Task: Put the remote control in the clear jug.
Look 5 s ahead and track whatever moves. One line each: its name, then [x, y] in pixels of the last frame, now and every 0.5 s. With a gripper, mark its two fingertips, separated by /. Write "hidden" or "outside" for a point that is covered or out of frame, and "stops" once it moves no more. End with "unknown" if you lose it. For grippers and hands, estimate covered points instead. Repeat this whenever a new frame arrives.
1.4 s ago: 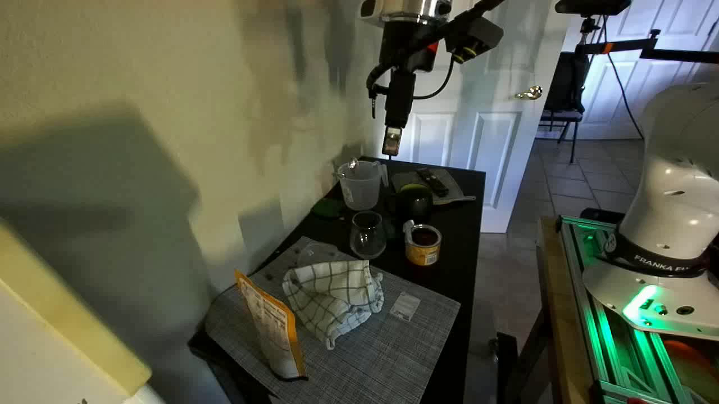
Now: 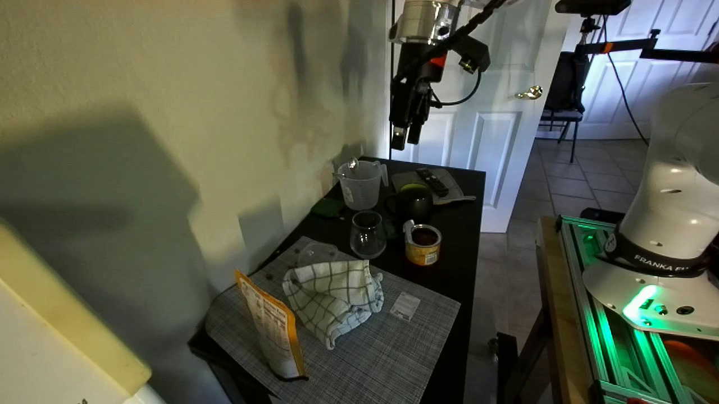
gripper: [412, 144]/[398, 150] [462, 147]/[442, 152] [473, 144]/[449, 147] [495, 139]/[471, 145] [484, 145]/[461, 150] [479, 144]/[456, 149] [460, 146]/[438, 151] [440, 163]/[418, 166] [439, 167]/[417, 170] [435, 170]/[415, 174] [429, 174]/[415, 176]

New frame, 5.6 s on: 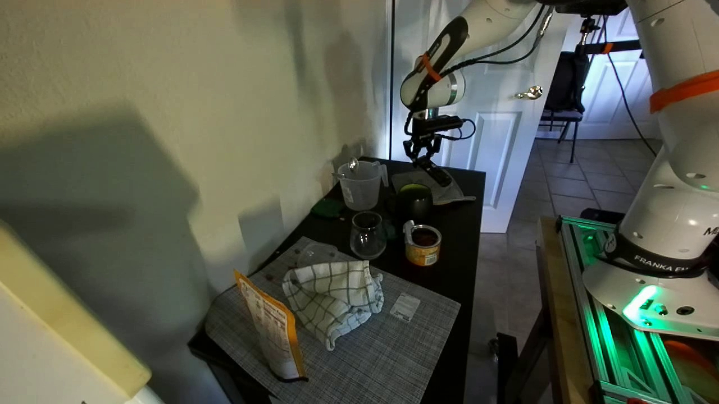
black remote control: [435, 173] [418, 137] [396, 123] [396, 126] [391, 125] [372, 132] [355, 148] [355, 165] [359, 176] stops
gripper: [427, 164]/[416, 166] [412, 126]/[402, 128] [389, 106]/[378, 107] [392, 104]/[381, 106] [387, 103]/[376, 105] [362, 103]/[351, 106] [346, 124]/[335, 128] [345, 142]/[334, 146] [349, 154]/[338, 159] [354, 156]/[341, 163] [364, 128]/[343, 136]

